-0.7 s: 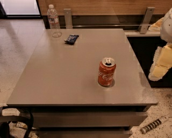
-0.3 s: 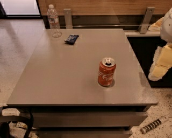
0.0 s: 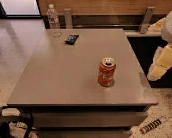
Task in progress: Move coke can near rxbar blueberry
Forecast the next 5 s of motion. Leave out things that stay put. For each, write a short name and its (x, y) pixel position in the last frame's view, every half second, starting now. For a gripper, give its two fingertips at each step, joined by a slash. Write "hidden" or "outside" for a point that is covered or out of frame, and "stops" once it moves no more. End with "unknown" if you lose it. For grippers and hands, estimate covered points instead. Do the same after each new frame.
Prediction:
robot gripper with yellow fingers: (150, 78)/(149, 29) (148, 82)/(152, 36) (141, 82)/(146, 39) (131, 80)/(137, 41) (122, 78)/(128, 42) (115, 78)/(123, 44) (107, 78)/(119, 45) (102, 80)/(117, 48) (100, 77)/(113, 54) (99, 71)/(109, 58) (99, 70)/(108, 58)

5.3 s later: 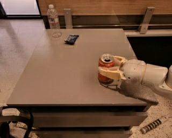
red coke can: (106, 68) (113, 55) (119, 42) (122, 30) (118, 20) (109, 19) (99, 22) (92, 26) (88, 29) (86, 31) (85, 33)
robot gripper with yellow fingers: (99, 70)/(108, 58) (105, 56)/(115, 45) (112, 42)/(121, 32) (115, 29)/(124, 20) (111, 19)/(120, 11) (102, 18)/(110, 11) (93, 22)/(101, 15) (87, 25)/(94, 19) (82, 28)/(89, 22) (81, 31)/(87, 24) (80, 33)/(87, 26)

